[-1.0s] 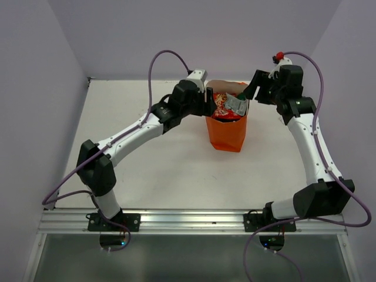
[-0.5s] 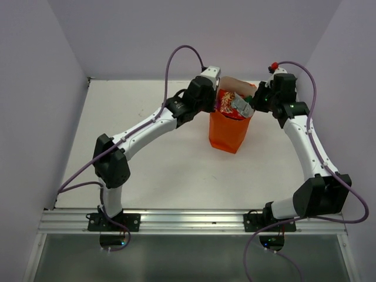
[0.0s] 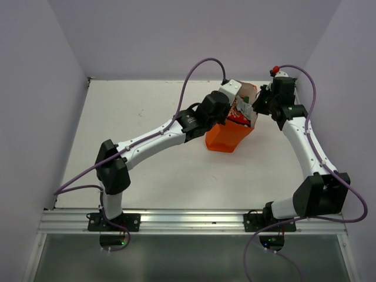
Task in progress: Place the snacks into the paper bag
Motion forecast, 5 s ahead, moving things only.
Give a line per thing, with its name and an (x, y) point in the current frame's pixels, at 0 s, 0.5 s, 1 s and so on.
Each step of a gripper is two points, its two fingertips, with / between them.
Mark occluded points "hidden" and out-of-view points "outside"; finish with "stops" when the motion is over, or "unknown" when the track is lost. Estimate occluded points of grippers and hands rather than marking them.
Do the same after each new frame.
orange paper bag: (233, 118) (229, 117) (222, 116) (217, 116) (216, 116) (216, 116) (215, 116) (216, 116) (219, 116) (220, 116) (217, 114)
red snack packet: (236, 112) (229, 109) (220, 110) (214, 110) (212, 110) (211, 110) (211, 110) (212, 109) (217, 108) (219, 109) (223, 111)
silver snack packet: (244, 107) (238, 105) (229, 104) (224, 104) (221, 104) (220, 104) (220, 103) (222, 103) (227, 104) (230, 104) (232, 99)
robot's left gripper: (225, 109)/(225, 109) (217, 105)/(218, 106) (204, 100)/(211, 102) (190, 99)/(210, 103) (185, 98)/(207, 101) (184, 96)/(206, 100) (184, 96)/(206, 100) (185, 97)/(207, 101) (186, 96)/(208, 100) (203, 100)/(205, 100) (223, 94)/(223, 94)
robot's right gripper: (254, 105)/(254, 105) (244, 100)/(259, 103) (246, 92)/(266, 94) (248, 92)/(268, 94) (250, 92)/(271, 94) (251, 92)/(272, 93) (245, 93)/(265, 94) (225, 98)/(241, 99) (239, 105)/(239, 105) (239, 106)/(240, 106) (232, 107)/(232, 107)

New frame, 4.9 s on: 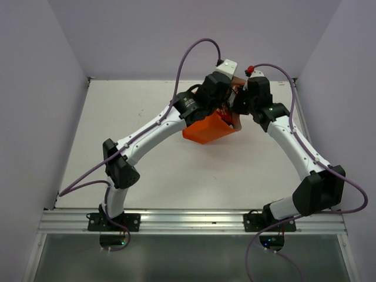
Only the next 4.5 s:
orange paper bag: (217, 114) (215, 115) (214, 116) (213, 117) (210, 118) stops
red snack packet: (224, 111) (215, 108) (211, 107) (210, 108) (206, 109) stops
silver snack packet: (233, 99) (227, 101) (223, 102) (222, 102) (217, 102) stops
robot's left gripper: (217, 93)/(217, 93) (211, 100)/(211, 100) (200, 97)/(200, 97) (196, 92)/(206, 94) (185, 84)/(207, 87) (180, 81)/(203, 84) (176, 80)/(199, 83) (168, 75)/(193, 77) (146, 72)/(173, 71) (49, 88)/(80, 75)
robot's right gripper: (232, 105)/(232, 105) (230, 112)/(230, 112) (233, 106)/(233, 106) (231, 105)/(235, 106) (223, 101)/(240, 102) (218, 99)/(237, 100) (218, 97)/(238, 98) (221, 95)/(241, 95) (251, 88)/(277, 89) (306, 96)/(339, 103)

